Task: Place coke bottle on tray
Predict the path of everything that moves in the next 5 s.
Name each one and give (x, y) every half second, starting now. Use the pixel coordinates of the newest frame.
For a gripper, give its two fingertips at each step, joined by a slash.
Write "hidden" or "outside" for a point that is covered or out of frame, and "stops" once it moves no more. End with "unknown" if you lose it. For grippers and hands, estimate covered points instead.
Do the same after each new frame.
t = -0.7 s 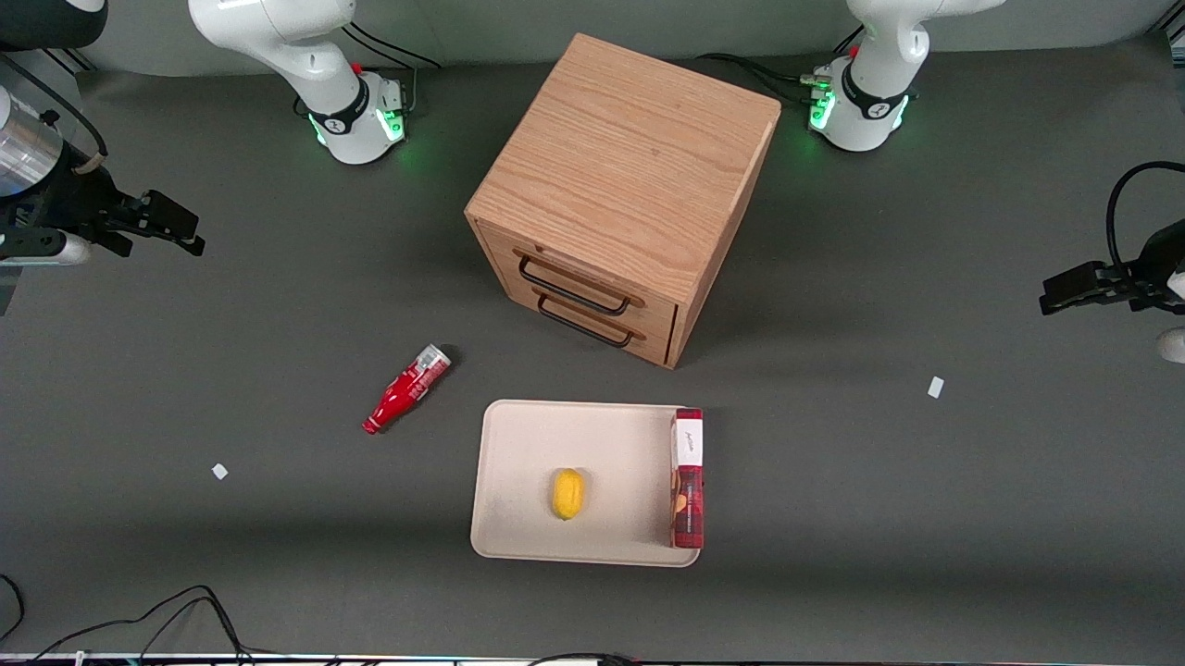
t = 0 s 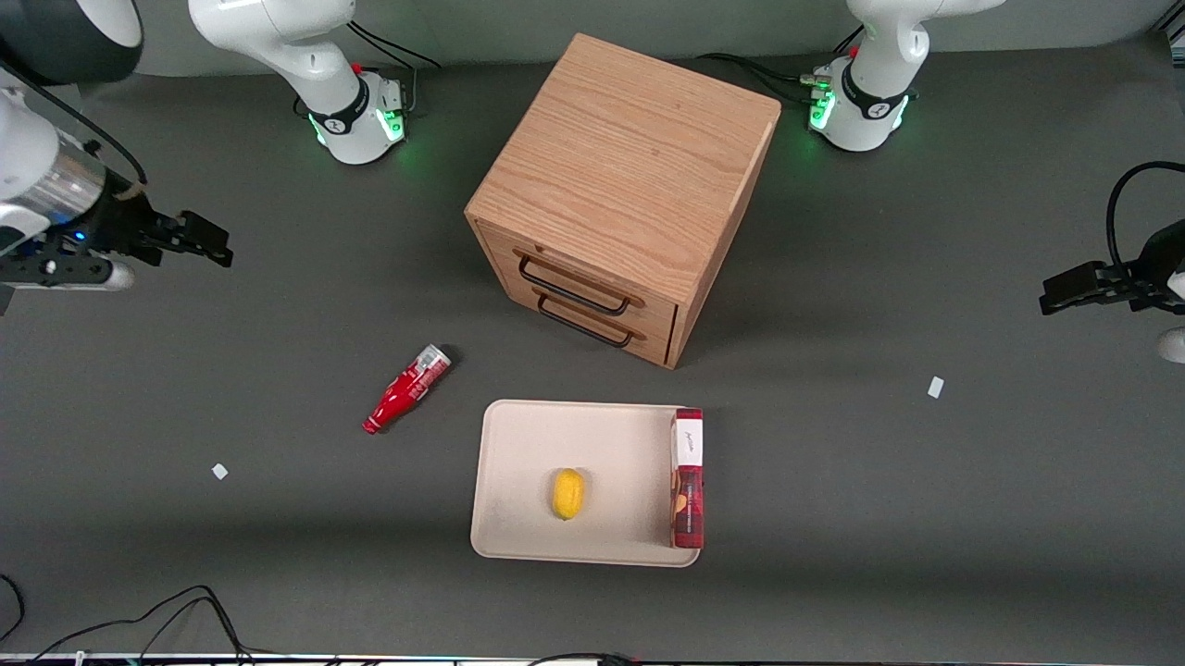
red coke bottle: (409, 387) (409, 387) (409, 387) (409, 387) (409, 388) (409, 389) (409, 391) (392, 396) (374, 399) (425, 436) (481, 475)
gripper: (167, 261)/(231, 262) (278, 307)/(330, 330) (344, 352)/(384, 383) (383, 371)/(416, 402) (391, 373)/(423, 403) (401, 381)/(419, 398) (401, 384)/(420, 402) (378, 379)/(402, 396) (356, 392)/(389, 404) (436, 456)/(471, 456) (482, 486)/(513, 483)

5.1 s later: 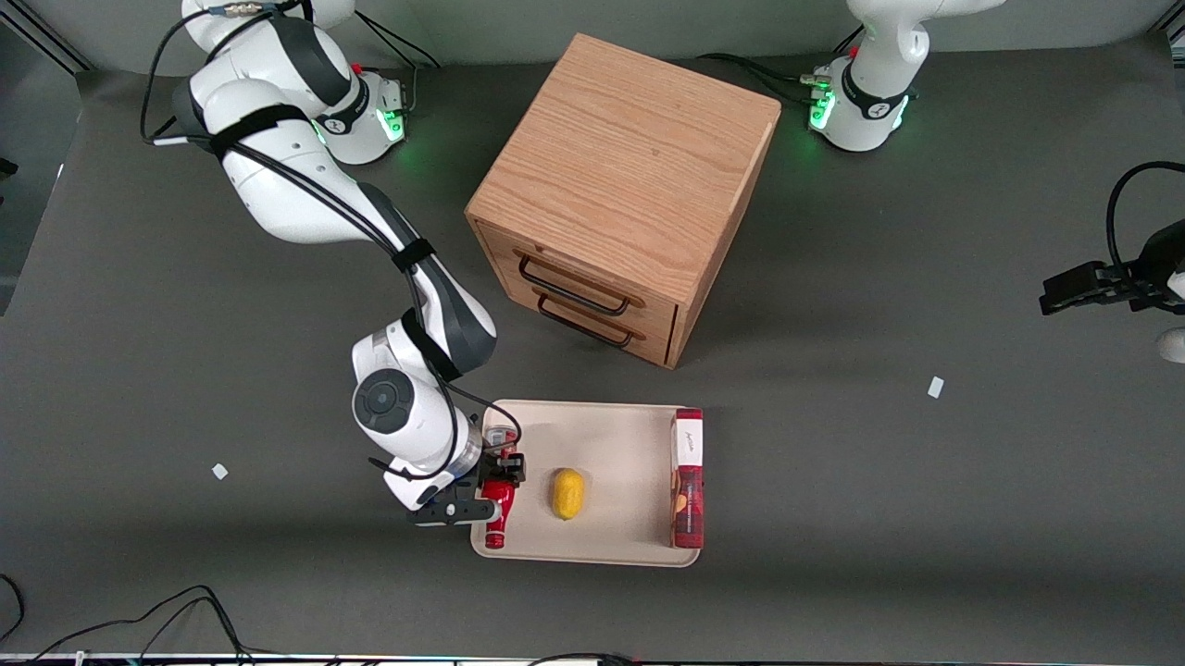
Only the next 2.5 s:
gripper: (487, 485)/(517, 483) (492, 484)/(523, 483) (486, 487)/(532, 486) (477, 498)/(527, 496) (376, 475)/(433, 479) (255, 366)/(315, 372)

